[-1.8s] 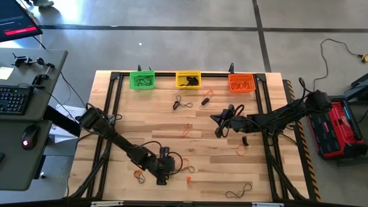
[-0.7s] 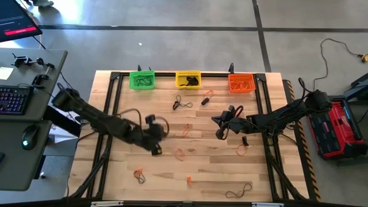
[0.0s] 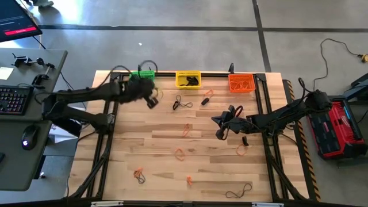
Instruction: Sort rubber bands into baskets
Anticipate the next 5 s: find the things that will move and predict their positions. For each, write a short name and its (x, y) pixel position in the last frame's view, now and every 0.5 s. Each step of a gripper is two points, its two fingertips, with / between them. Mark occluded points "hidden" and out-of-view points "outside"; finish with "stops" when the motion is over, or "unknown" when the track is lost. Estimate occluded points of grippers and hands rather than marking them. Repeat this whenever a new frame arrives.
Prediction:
dark green rubber band: (159, 94) hidden (143, 79) (143, 80) (143, 81) (143, 81) (143, 81) (143, 81) hidden (143, 81) (143, 81)
robot's left gripper: (152, 88)/(152, 88) (135, 68)/(135, 68) (137, 73)/(137, 73) (138, 74)/(138, 74) (142, 76)/(142, 76) (144, 79)/(144, 79) (145, 76)/(147, 79) (147, 68)/(150, 70) (155, 84)/(157, 88) (156, 118)/(155, 122) (146, 151)/(145, 156)
robot's right gripper: (212, 119)/(212, 119) (212, 119)/(212, 119) (212, 118)/(212, 118) (212, 118)/(212, 118) (212, 118)/(212, 118) (212, 118)/(212, 118) (213, 118)/(213, 118) (213, 118)/(213, 118) (213, 117)/(213, 117) (210, 120)/(210, 120) (204, 125)/(204, 125)

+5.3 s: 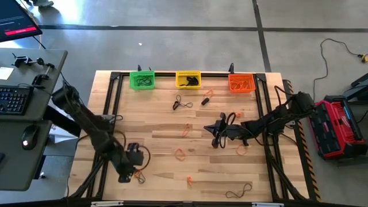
twisted orange rubber band: (138, 173) (138, 173) hidden hidden hidden (170, 142) (174, 133) (174, 133) (175, 133) (176, 133) (186, 126)
robot's left gripper: (140, 165)/(139, 170) (139, 165)/(139, 170) (138, 168)/(138, 169) (141, 167)/(141, 167) (159, 158)/(159, 158) (174, 138)/(174, 138) (177, 131)/(177, 131) (177, 131)/(177, 131) (177, 132)/(177, 132) (176, 130)/(177, 133) (175, 130)/(176, 135)
robot's right gripper: (204, 128)/(204, 128) (204, 128)/(204, 128) (204, 128)/(204, 128) (204, 128)/(204, 128) (200, 130)/(200, 130) (195, 137)/(196, 133) (177, 142)/(179, 134) (172, 138)/(175, 131) (173, 134)/(173, 132) (175, 134)/(175, 134) (182, 129)/(182, 129)

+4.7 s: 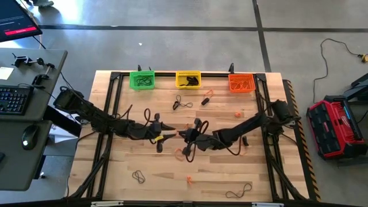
twisted orange rubber band: (177, 133) (192, 122) hidden hidden hidden hidden hidden hidden hidden (240, 84) (240, 84)
robot's left gripper: (176, 129)/(176, 134) (175, 130)/(176, 135) (175, 130)/(176, 135) (175, 130)/(176, 135) (175, 130)/(175, 135) (175, 130)/(175, 135) (175, 130)/(175, 135) (175, 130)/(176, 135) (181, 125)/(184, 132) (184, 128)/(187, 135) (185, 131)/(185, 132)
robot's right gripper: (178, 132)/(178, 132) (191, 119)/(191, 119) (225, 88)/(225, 88) (237, 78)/(237, 78) (238, 83)/(238, 83) (236, 87)/(239, 85) (236, 85)/(241, 82) (224, 111)/(227, 106) (215, 120)/(218, 114) (213, 123)/(216, 117) (213, 124)/(216, 118)

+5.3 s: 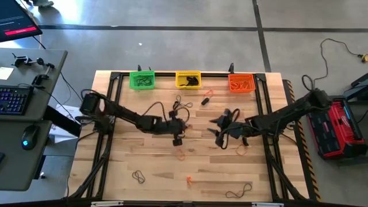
robot's left gripper: (187, 127)/(187, 127) (184, 123)/(184, 123) (177, 125)/(177, 125) stops
robot's right gripper: (208, 128)/(210, 122) (196, 132)/(197, 125) (189, 132)/(189, 125) (187, 132)/(186, 126) (187, 133)/(186, 127) (188, 132)/(188, 128) (188, 131)/(188, 131) (196, 123)/(196, 123) (221, 91)/(221, 91) (238, 82)/(238, 82) (239, 86)/(239, 86)

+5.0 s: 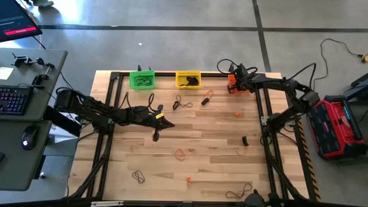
robot's right gripper: (239, 86)/(239, 86) (237, 86)/(240, 85) (233, 81)/(237, 79) (219, 82)/(219, 82) (207, 105)/(207, 105) (207, 132)/(207, 132) (213, 147)/(213, 147) (221, 160)/(222, 155) (231, 170)/(232, 166) (242, 181)/(243, 175) (248, 187)/(249, 182)

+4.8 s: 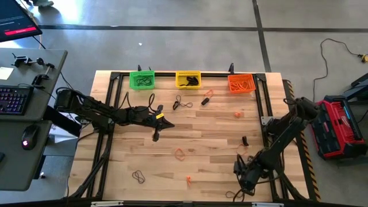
long dark green rubber band: (239, 191) (239, 191) (240, 191) (240, 191) (240, 191) (240, 191) (236, 185) (225, 168) (215, 152) (200, 140) (186, 128)
robot's right gripper: (246, 184)/(247, 179) (249, 188)/(250, 183) (249, 179)/(249, 179) (246, 173)/(246, 173) (245, 182)/(244, 176) (246, 189)/(244, 182) (244, 181)/(244, 180) (233, 164)/(233, 164) (216, 140)/(216, 140) (195, 129)/(195, 129) (185, 121)/(185, 121)

